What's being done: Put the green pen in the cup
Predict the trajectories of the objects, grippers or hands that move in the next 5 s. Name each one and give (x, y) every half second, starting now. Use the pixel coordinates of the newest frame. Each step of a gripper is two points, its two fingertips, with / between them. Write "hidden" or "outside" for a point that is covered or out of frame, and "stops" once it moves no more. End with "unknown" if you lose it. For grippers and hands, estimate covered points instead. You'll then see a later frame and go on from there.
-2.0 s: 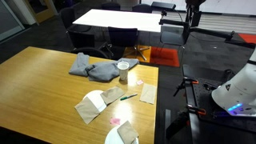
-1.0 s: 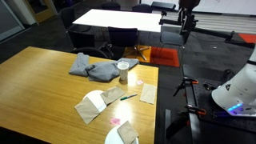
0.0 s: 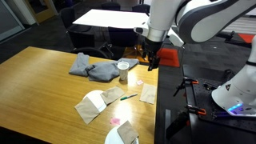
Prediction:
gripper: (143, 58)/(149, 70) (134, 68)/(140, 79) (130, 74)/(135, 84) (130, 76)/(134, 86) (128, 77)/(132, 88) (128, 83)/(132, 94) (127, 88)/(131, 98) (123, 92)/(127, 103) (122, 93)/(126, 102) (123, 97)/(124, 100) (122, 99)/(123, 101)

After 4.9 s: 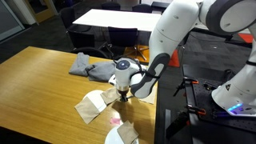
green pen: (128, 98) (126, 94) (123, 91) (122, 83) (121, 76) (119, 73) (118, 70) (116, 67) hidden hidden hidden
gripper: (123, 98)/(123, 99) (119, 99)/(120, 101) (116, 92)/(117, 94) (115, 82)/(115, 84) (113, 74)/(113, 75) (115, 69)/(114, 70) (115, 69)/(113, 70) (112, 62)/(111, 63) (113, 57)/(112, 58) (118, 51)/(117, 51) (121, 50)/(119, 50)

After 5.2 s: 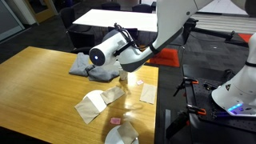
gripper: (121, 49)/(120, 49) (122, 47)/(121, 46) (123, 47)/(121, 47) (122, 51)/(120, 51) (122, 54)/(120, 54) (124, 57)/(121, 57) (127, 58)/(118, 58) (128, 58)/(117, 58) (126, 56)/(115, 55) (126, 43)/(114, 42) (131, 35)/(117, 34)

